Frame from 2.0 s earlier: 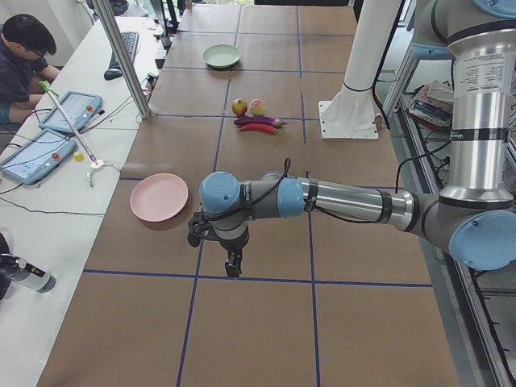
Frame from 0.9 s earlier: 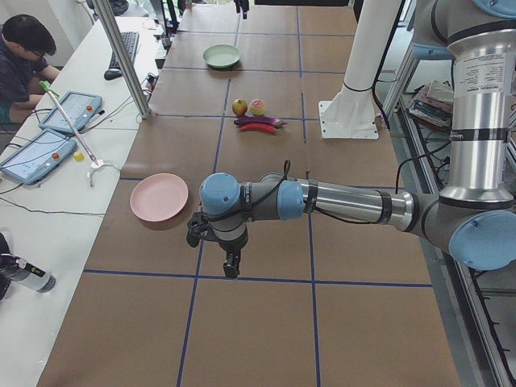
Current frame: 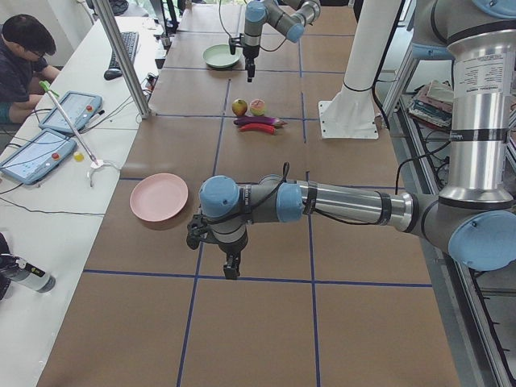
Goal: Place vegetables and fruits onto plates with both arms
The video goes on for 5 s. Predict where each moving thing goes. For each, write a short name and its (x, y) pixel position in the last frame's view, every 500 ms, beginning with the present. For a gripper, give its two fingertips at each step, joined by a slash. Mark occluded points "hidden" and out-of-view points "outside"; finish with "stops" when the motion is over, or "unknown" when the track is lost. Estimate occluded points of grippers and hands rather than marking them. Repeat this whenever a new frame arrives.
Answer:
pink-yellow peach: (258, 107) (258, 107) (258, 107) (252, 97) (243, 84) (238, 73) (234, 62) (229, 52) stops
robot's right gripper: (248, 82)/(246, 71) (250, 103)/(249, 91) (255, 111)/(253, 99) (256, 113)/(255, 102) (246, 94)/(245, 85) (231, 62)/(228, 54) (228, 52)/(224, 44) (228, 51)/(223, 43) (221, 46)/(217, 39) (219, 70)/(217, 62) (232, 101)/(231, 91)

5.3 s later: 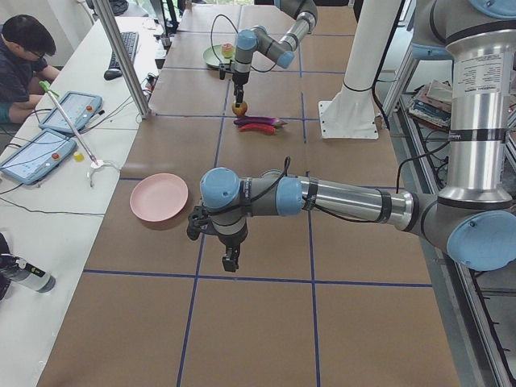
red-yellow pomegranate: (239, 107) (231, 94) (222, 81) (213, 68) (215, 54) stops
robot's left gripper: (235, 267)/(241, 238) (236, 268)/(242, 239) (235, 267)/(242, 239) (235, 265)/(241, 237) (234, 265)/(241, 237) (233, 264)/(240, 236) (228, 261)/(236, 233) (221, 254)/(230, 227) (203, 230)/(216, 205) (210, 189)/(219, 168) (237, 151)/(243, 135)
robot's right gripper: (236, 107)/(235, 96) (239, 112)/(237, 100) (233, 106)/(232, 97) (214, 75)/(213, 66) (216, 54)/(213, 46) (216, 51)/(212, 42) (211, 26)/(209, 18) (235, 9)/(234, 2) (257, 11)/(257, 4) (263, 10)/(262, 3) (263, 10)/(262, 3)

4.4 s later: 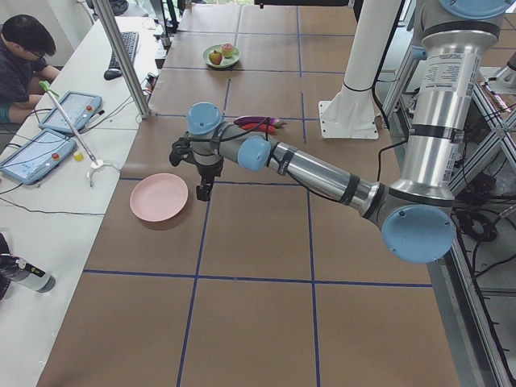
purple eggplant: (260, 122) (260, 122) (260, 122) (260, 122) (256, 121) (245, 117) (234, 113) (210, 134) (180, 164) (157, 188) (158, 187)
robot's left gripper: (207, 199)/(217, 177) (231, 155)/(238, 138) (252, 134)/(254, 120) (263, 124)/(263, 111) (264, 125)/(264, 115) (264, 121)/(264, 117) (246, 114)/(246, 110) (199, 137)/(199, 133) (169, 180)/(170, 176) (163, 189)/(166, 179) (179, 164)/(184, 147)

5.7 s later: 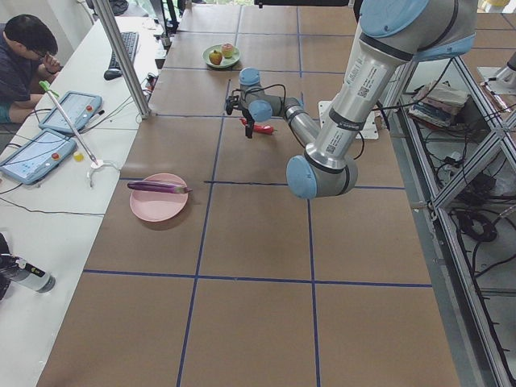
red chili pepper: (258, 127) (258, 127) (248, 133) (213, 150) (178, 168) (157, 184) (153, 197) (152, 202) stops
robot's left gripper: (249, 138)/(252, 124) (262, 135)/(264, 122) (263, 133)/(264, 126) (242, 132)/(242, 128) (192, 160)/(193, 156) (161, 193)/(163, 188) (155, 196)/(163, 181) (147, 219)/(161, 199) (172, 239)/(186, 216) (212, 266)/(222, 241) (225, 270)/(233, 243)

